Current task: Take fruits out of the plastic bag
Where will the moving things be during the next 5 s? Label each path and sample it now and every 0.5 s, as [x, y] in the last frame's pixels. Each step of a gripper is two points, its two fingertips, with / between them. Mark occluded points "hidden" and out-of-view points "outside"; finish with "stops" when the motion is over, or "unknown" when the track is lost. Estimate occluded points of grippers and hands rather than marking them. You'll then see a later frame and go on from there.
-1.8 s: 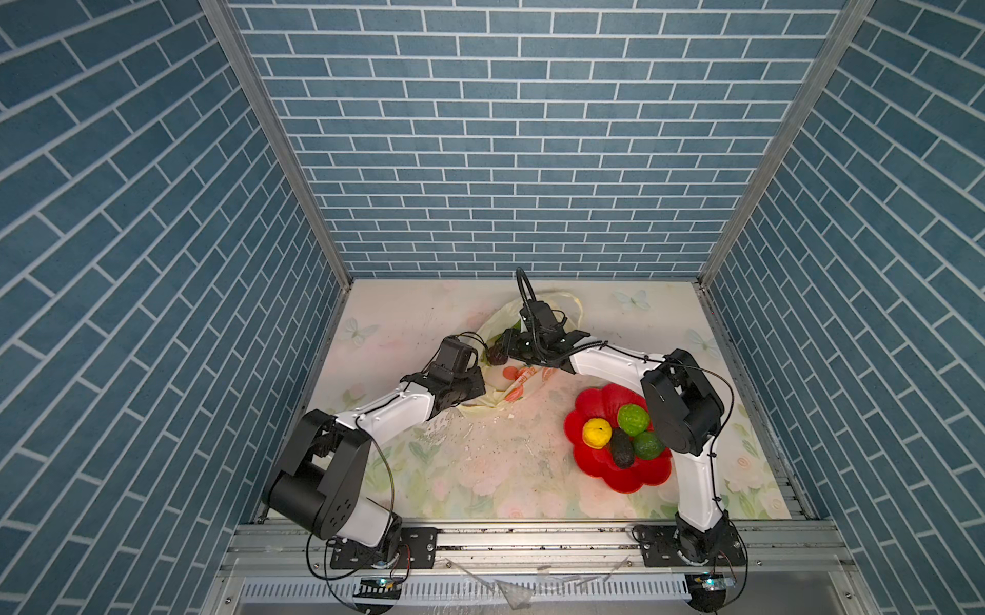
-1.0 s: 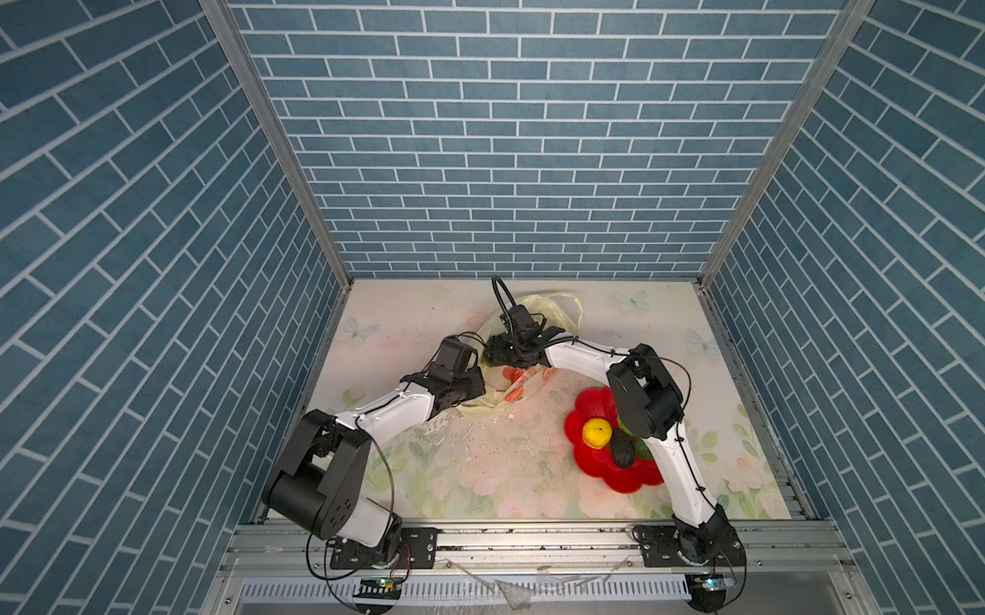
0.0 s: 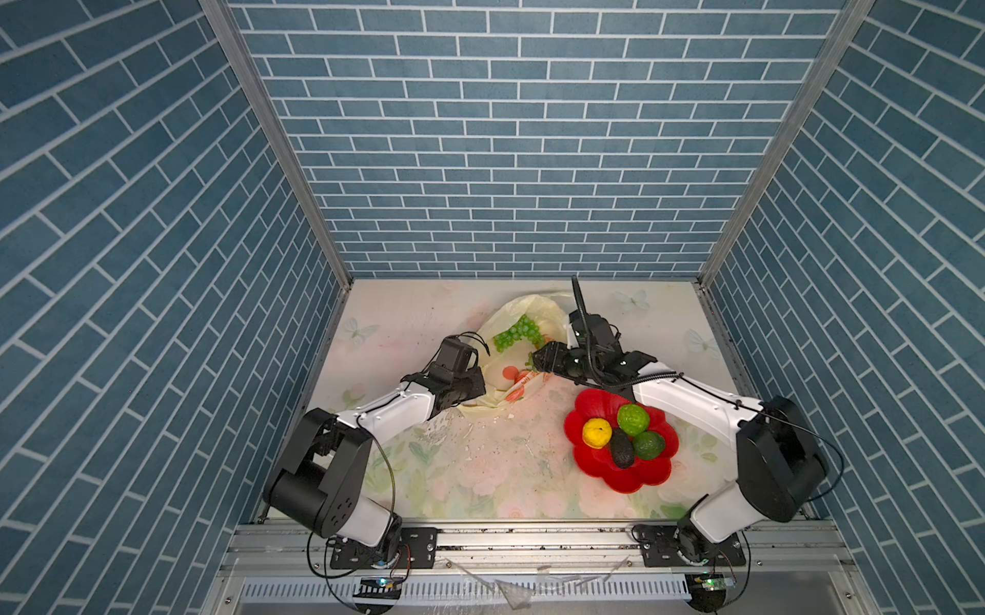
dark purple mangosteen: [540, 360] [588, 387] [606, 403] [606, 404] [603, 407] stops
robot's left gripper: [478, 384]/[478, 384] [478, 385]/[478, 384] [478, 385]/[478, 385] [478, 383]/[479, 383] [478, 383]/[479, 383] [478, 382]/[479, 382] [483, 381]/[483, 381] [494, 391]/[495, 391] stops
robot's right gripper: [535, 356]/[551, 361] [586, 388]/[601, 400] [603, 395]/[614, 411] [606, 398]/[617, 415] [601, 398]/[613, 416] [603, 398]/[616, 418] [581, 366]/[600, 378] [521, 357]/[540, 363] [518, 364]/[535, 367] [522, 371]/[543, 375] [518, 374]/[543, 378]

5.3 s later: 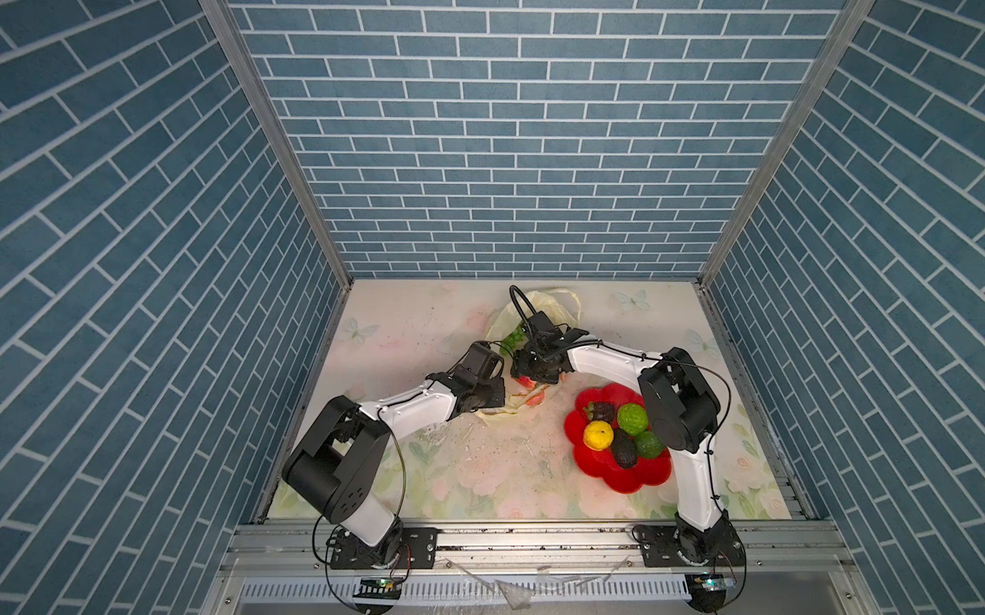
red apple: [523, 378] [514, 383] [512, 383] [510, 381] [511, 375] [527, 365] [569, 374] [615, 409] [624, 427] stops
robot's right gripper: [511, 372]/[535, 377] [503, 371]/[529, 375] [498, 378]/[524, 380] [501, 386]/[521, 387] [506, 387]/[521, 386] [512, 366]/[528, 366] [566, 376]/[583, 375] [611, 418]/[629, 418] [618, 430]/[637, 429] stops

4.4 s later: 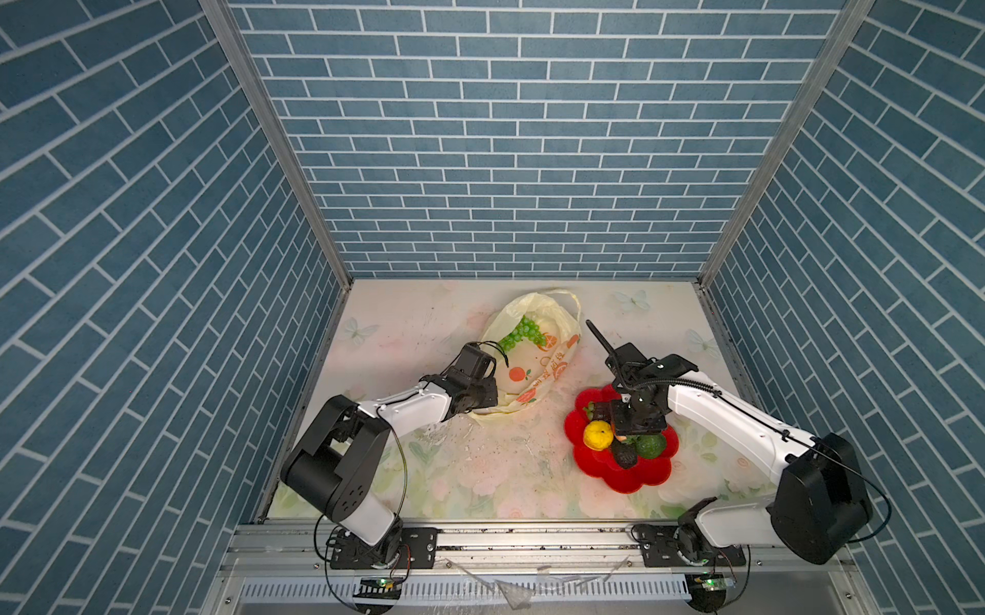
pale yellow plastic bag: [528, 351] [527, 351] [527, 351] [525, 351] [519, 354] [514, 356] stops
yellow banana: hidden hidden hidden hidden hidden [481, 354] [476, 363] hidden [494, 378] [494, 380] [501, 371]
green grapes: [523, 334] [523, 334] [523, 334] [523, 334] [521, 334] [515, 338] [506, 341] stops
robot's left gripper: [487, 394]/[490, 393] [487, 394]/[490, 393] [483, 393]/[492, 392] [459, 379]/[491, 378] [460, 364]/[493, 368] [466, 372]/[466, 372] [469, 385]/[469, 385] [477, 383]/[477, 383] [471, 389]/[471, 389] [470, 394]/[470, 394] [471, 381]/[471, 381]
robot's right gripper: [617, 431]/[636, 431] [614, 432]/[641, 431] [611, 409]/[640, 408] [559, 356]/[582, 360] [530, 350]/[548, 357] [502, 352]/[518, 358] [471, 365]/[488, 368] [458, 368]/[478, 371] [476, 367]/[487, 367] [479, 369]/[486, 368] [483, 362]/[490, 362]

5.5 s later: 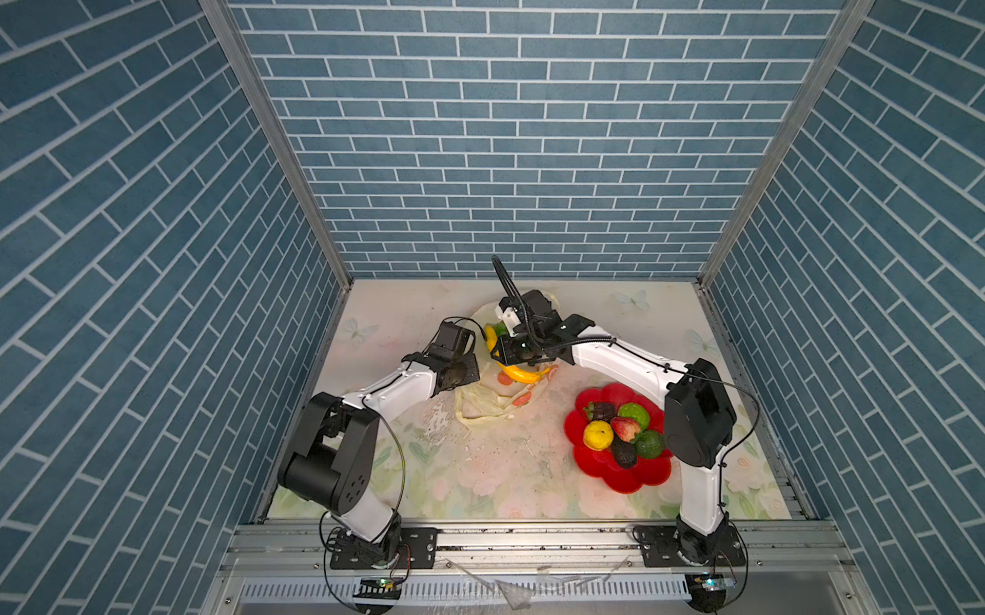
yellow banana: [506, 363] [544, 389] [573, 415] [584, 433] stops
robot's right gripper: [491, 355]/[498, 354] [525, 377]/[532, 375] [556, 399]/[564, 400] [572, 410]/[580, 413] [575, 409]/[582, 413] [574, 411]/[584, 416] [576, 410]/[589, 417] [564, 376]/[580, 380] [511, 355]/[536, 360] [490, 346]/[522, 351] [485, 341]/[515, 343]

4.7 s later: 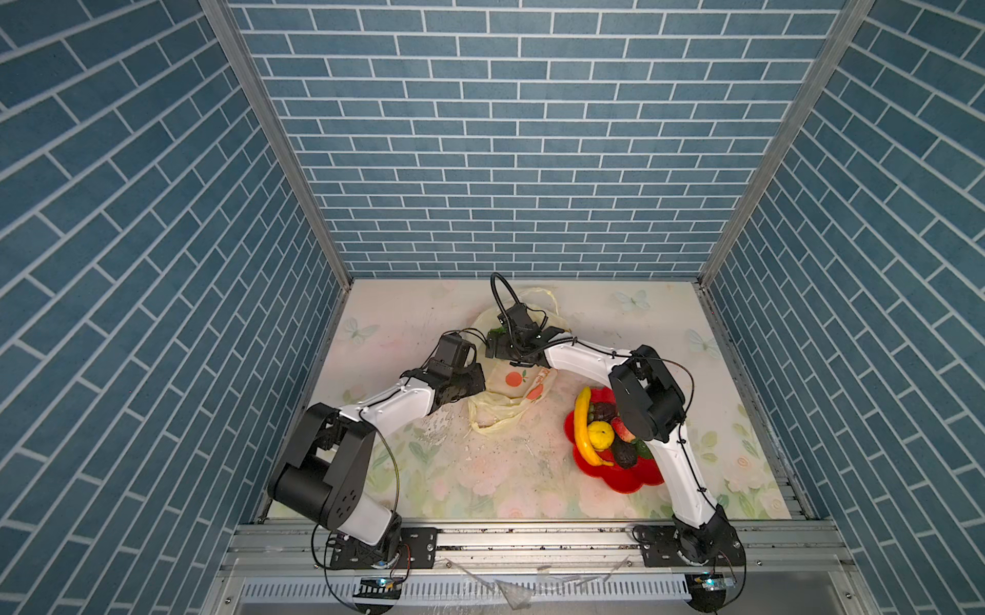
green grapes: [506, 337] [505, 334] [505, 334] [507, 334] [509, 335] [516, 339] [536, 351] [573, 380] [597, 418] [609, 441] [612, 450]
robot's right gripper: [487, 345]/[519, 349] [487, 340]/[516, 342] [497, 341]/[512, 342] [497, 341]/[508, 341] [500, 346]/[509, 346] [505, 346]/[513, 346] [527, 358]/[534, 358] [568, 388]/[575, 387] [597, 429]/[604, 427] [604, 449]/[611, 447] [616, 465]/[622, 463]

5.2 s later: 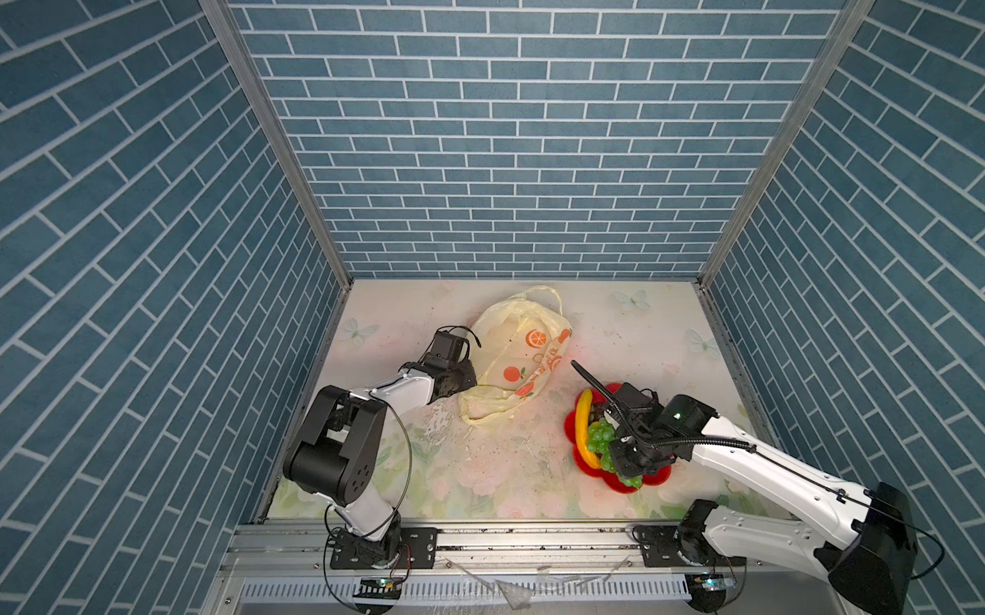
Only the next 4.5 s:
pale yellow plastic bag: [516, 355] [516, 355] [516, 355] [516, 355] [516, 355] [527, 345] [553, 327] [563, 321] stops
robot's left gripper: [466, 378]/[468, 378] [465, 379]/[467, 379] [464, 379]/[467, 378] [464, 379]/[466, 378] [464, 379]/[466, 378] [474, 365]/[477, 364] [510, 320]/[513, 320] [506, 302]/[524, 310] [483, 312]/[515, 319] [461, 335]/[497, 333]
robot's right gripper: [617, 468]/[625, 466] [615, 471]/[631, 467] [615, 469]/[633, 466] [614, 473]/[643, 469] [624, 479]/[650, 475] [622, 462]/[655, 459] [639, 400]/[677, 408] [660, 405]/[693, 432] [661, 411]/[682, 445] [651, 408]/[668, 442]

